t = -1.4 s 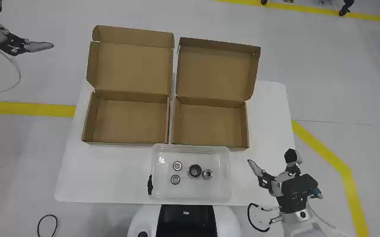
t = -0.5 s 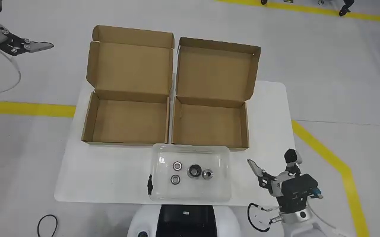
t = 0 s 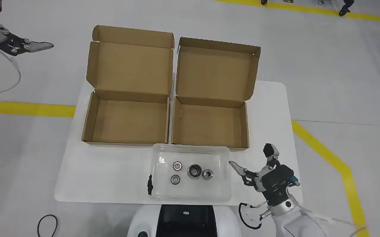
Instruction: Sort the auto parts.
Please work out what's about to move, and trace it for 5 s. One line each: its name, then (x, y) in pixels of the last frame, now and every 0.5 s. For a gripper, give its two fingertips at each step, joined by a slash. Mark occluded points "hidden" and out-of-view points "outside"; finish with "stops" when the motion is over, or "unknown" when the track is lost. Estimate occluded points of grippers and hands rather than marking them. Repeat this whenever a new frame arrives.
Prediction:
large dark splined sleeve: (194, 171) (194, 171) (194, 171) (194, 171) (194, 171) (194, 171) (194, 171) (194, 171) (194, 171) (187, 164) (179, 155)
right gripper: (229, 161)/(267, 144) (217, 167)/(248, 143) (205, 173)/(229, 142) (193, 178)/(210, 141) (190, 182)/(198, 150) (191, 185)/(195, 157) (190, 183)/(192, 159) (189, 180)/(191, 160) (189, 177)/(191, 160) (182, 171)/(186, 153) (174, 163)/(179, 144)

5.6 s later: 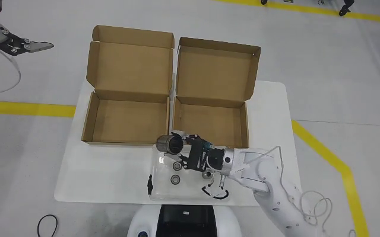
large dark splined sleeve: (169, 144) (171, 119) (173, 98) (176, 94) (182, 100) (188, 110) (187, 116) (190, 120) (191, 123) stops
right gripper: (164, 154)/(172, 133) (165, 131)/(174, 105) (165, 111)/(177, 81) (168, 108)/(180, 77) (175, 113)/(186, 84) (181, 120)/(192, 98) (180, 123)/(190, 105) (183, 125)/(193, 110) (183, 126)/(194, 113) stops

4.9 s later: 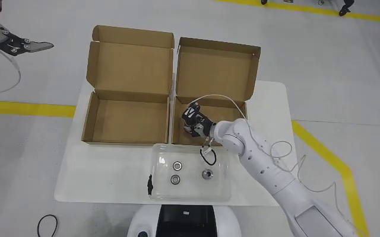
silver splined cylinder: (207, 174) (207, 174) (207, 174) hidden hidden hidden hidden hidden hidden hidden (185, 160)
right gripper: (184, 128)/(195, 115) (183, 129)/(195, 114) (180, 134)/(197, 111) (183, 161)/(192, 136) (192, 179)/(197, 154) (196, 183)/(202, 161) (198, 183)/(203, 163) (200, 184)/(205, 164) (200, 180)/(203, 167) (194, 177)/(197, 163) (180, 167)/(183, 151)

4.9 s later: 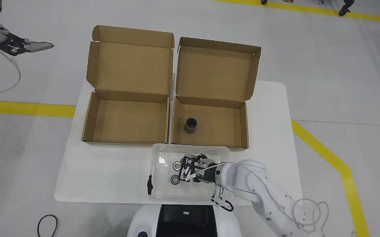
silver splined cylinder: (188, 164) (177, 144) (166, 123) (157, 102) (161, 79) (167, 78) (178, 93) (190, 106) (199, 118) (204, 123) (205, 125)
right gripper: (182, 171)/(185, 155) (171, 151)/(175, 133) (160, 131)/(166, 112) (151, 111)/(159, 89) (153, 90)/(163, 64) (158, 88)/(169, 64) (170, 100)/(180, 82) (183, 112)/(192, 97) (194, 122)/(202, 110) (199, 128)/(207, 117) (200, 129)/(209, 118)

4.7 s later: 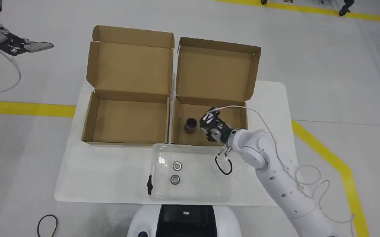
right gripper: (200, 129)/(208, 118) (200, 130)/(209, 119) (200, 131)/(209, 120) (189, 140)/(200, 122) (176, 152)/(190, 125) (163, 164)/(179, 128) (162, 170)/(176, 133) (165, 185)/(172, 152) (168, 183)/(174, 156) (168, 181)/(174, 157) (169, 179)/(175, 157)

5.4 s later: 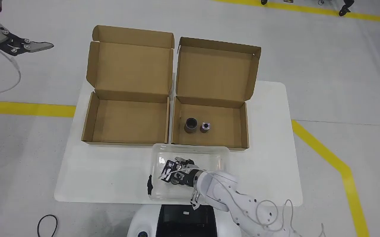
small toothed bearing: (178, 166) (178, 166) (172, 165) (168, 162) (164, 149) (155, 135) (155, 130) (155, 124) (155, 121) (156, 127) (153, 130)
right gripper: (169, 178)/(175, 158) (171, 173)/(175, 158) (167, 170)/(171, 157) (164, 168)/(168, 154) (161, 155)/(165, 141) (152, 144)/(157, 126) (151, 138)/(158, 119) (150, 133)/(158, 113) (149, 130)/(158, 110) (152, 134)/(158, 119) (149, 136)/(154, 123)

